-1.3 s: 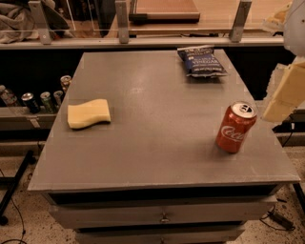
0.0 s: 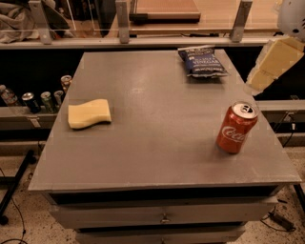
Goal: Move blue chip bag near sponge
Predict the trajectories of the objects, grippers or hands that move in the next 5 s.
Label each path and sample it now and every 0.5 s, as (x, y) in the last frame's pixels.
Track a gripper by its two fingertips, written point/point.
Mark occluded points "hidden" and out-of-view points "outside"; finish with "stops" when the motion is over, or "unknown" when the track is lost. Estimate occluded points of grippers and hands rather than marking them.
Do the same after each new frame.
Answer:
robot gripper: (252, 94)/(245, 88) (241, 89)/(236, 84) (230, 84)/(226, 79) (215, 80)/(214, 76) (200, 77)/(201, 72) (189, 75)/(192, 70) (187, 76)/(192, 69) (185, 76)/(192, 69) (188, 74)/(194, 67) (194, 71)/(197, 65) (199, 67)/(201, 62)

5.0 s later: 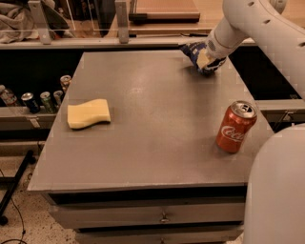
blue chip bag: (203, 57) (194, 49) (178, 44) (155, 48) (138, 53) (124, 61) (118, 73) (117, 77) (116, 81) (119, 92) (120, 94)
yellow sponge: (89, 114) (89, 114) (89, 114) (89, 114) (89, 114) (89, 114) (89, 114) (89, 114) (89, 114) (83, 117) (83, 117)
robot gripper: (199, 67)/(201, 62) (196, 60)/(196, 54) (187, 55)/(186, 49) (170, 58)/(168, 51) (156, 63)/(154, 54) (144, 70)/(143, 61) (137, 82)/(136, 72) (135, 86)/(135, 76) (133, 89)/(133, 80) (133, 97)/(133, 84) (136, 103)/(135, 86)

